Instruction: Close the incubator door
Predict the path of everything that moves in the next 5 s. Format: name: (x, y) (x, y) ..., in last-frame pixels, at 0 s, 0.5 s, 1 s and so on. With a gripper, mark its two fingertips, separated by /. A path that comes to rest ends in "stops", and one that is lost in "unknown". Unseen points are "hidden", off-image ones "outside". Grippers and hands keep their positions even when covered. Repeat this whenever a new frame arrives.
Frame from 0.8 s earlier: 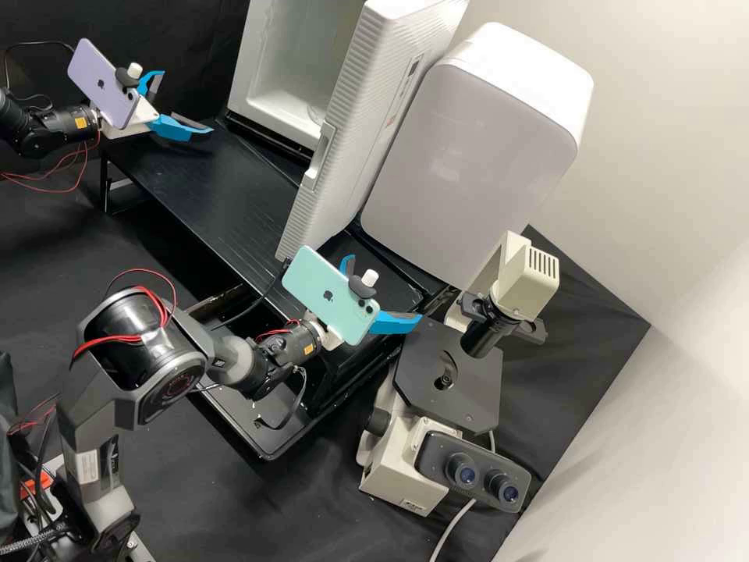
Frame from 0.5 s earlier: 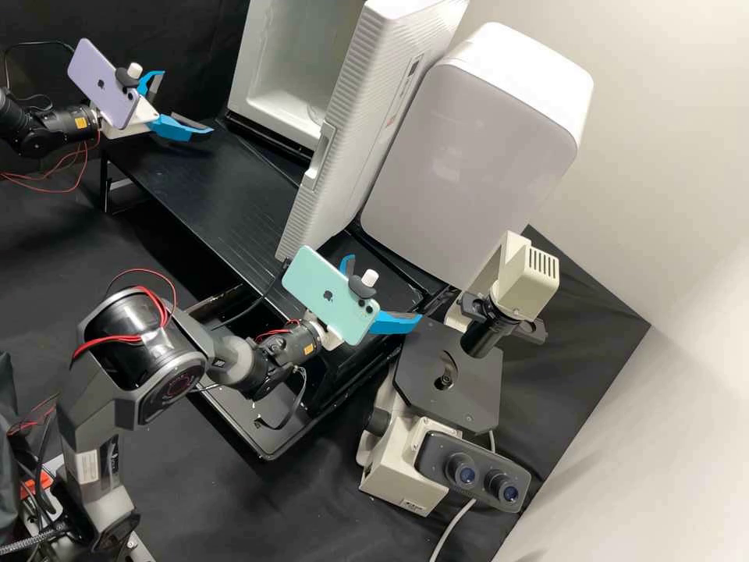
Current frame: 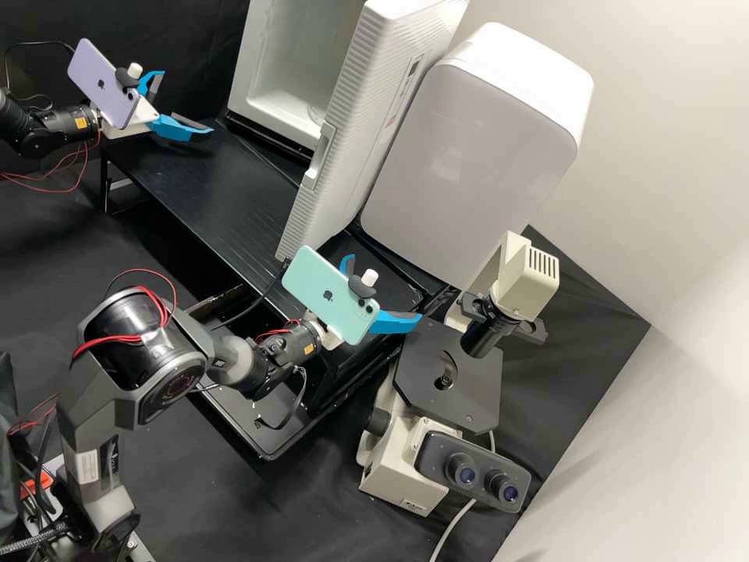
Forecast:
white ribbed incubator door: (364, 115) (364, 115) (364, 115) (363, 113) (358, 109) (352, 102) (345, 96) (332, 81) (330, 73) stops
right gripper: (355, 255)/(423, 316) (375, 221)/(438, 273) (401, 169)/(456, 209) (415, 119)/(457, 143) (411, 100)/(440, 115) (403, 96)/(422, 105) (395, 91)/(403, 96) (360, 79)/(366, 82) (350, 82)/(356, 86) (352, 89)/(358, 92) (356, 85)/(362, 89)

